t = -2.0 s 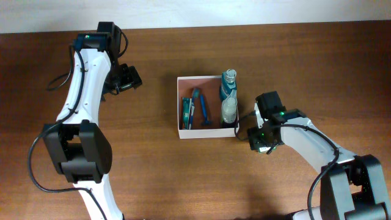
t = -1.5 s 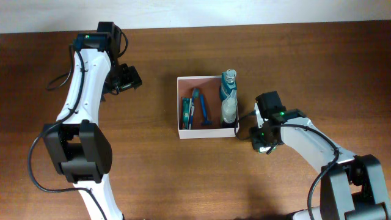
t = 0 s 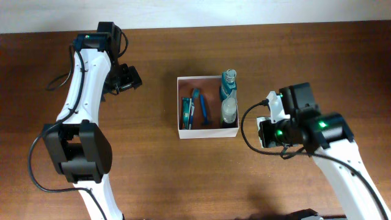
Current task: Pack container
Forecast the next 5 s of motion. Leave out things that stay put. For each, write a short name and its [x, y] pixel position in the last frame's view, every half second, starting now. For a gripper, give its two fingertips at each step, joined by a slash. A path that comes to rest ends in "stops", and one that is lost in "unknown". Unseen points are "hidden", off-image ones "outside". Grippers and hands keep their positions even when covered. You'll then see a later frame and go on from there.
green and white soap box: [266, 131] [229, 120] [202, 109] stops
robot's right gripper: [261, 134]/[264, 133] [222, 122]/[225, 121] [191, 108]/[195, 107] [196, 103]/[202, 102] [190, 104]/[203, 100] [249, 85]/[275, 86] [271, 83]/[304, 89] [271, 83]/[305, 89] [306, 92]/[346, 101] [346, 170]/[390, 179] [299, 133]/[332, 138]

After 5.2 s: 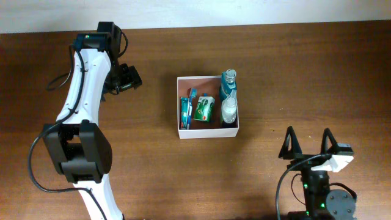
robot's left gripper: [107, 100]/[135, 89] [107, 100]/[135, 89] [107, 100]/[135, 89] [107, 100]/[135, 89] [107, 100]/[135, 89] [91, 86]/[123, 71] [35, 117]/[77, 95] [18, 186]/[63, 167] outside/[79, 206] [69, 186]/[104, 171] [88, 153]/[118, 142]
robot's right gripper: [290, 127]/[321, 130] [281, 129]/[312, 131] [278, 132]/[309, 133] stops

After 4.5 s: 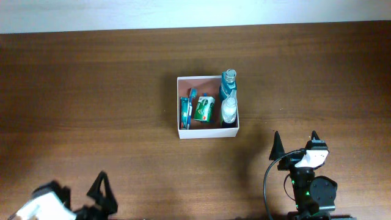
robot's left gripper: [69, 186]/[104, 171] [88, 153]/[118, 142] [89, 139]/[122, 134] [95, 137]/[130, 137] [102, 140]/[136, 141] stops

